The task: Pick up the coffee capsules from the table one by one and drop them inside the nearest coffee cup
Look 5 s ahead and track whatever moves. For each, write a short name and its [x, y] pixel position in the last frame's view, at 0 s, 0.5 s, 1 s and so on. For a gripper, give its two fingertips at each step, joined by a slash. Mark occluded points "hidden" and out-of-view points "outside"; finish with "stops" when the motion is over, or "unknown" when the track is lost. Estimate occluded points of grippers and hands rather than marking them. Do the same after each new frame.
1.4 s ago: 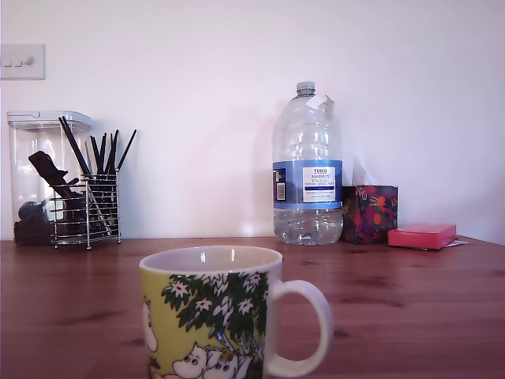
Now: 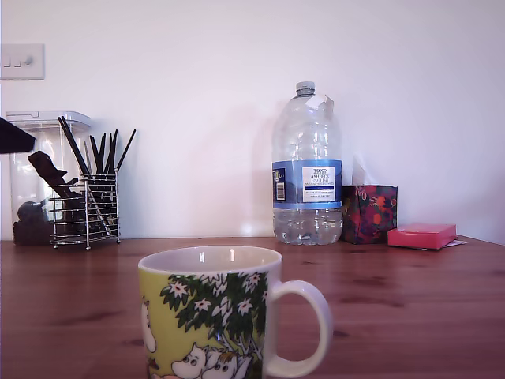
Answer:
beige coffee capsule: hidden hidden hidden hidden hidden hidden hidden [197, 204] [207, 199] [215, 199] hidden
black robot gripper: [34, 144]/[32, 146] [91, 198]/[89, 198] [153, 215]/[139, 218] [219, 234]/[204, 233] [248, 291]/[229, 282] [237, 293]/[226, 285] [228, 256]/[221, 251] [216, 199]/[209, 202] [227, 196]/[214, 202] [236, 198]/[219, 205] [236, 201]/[217, 203]

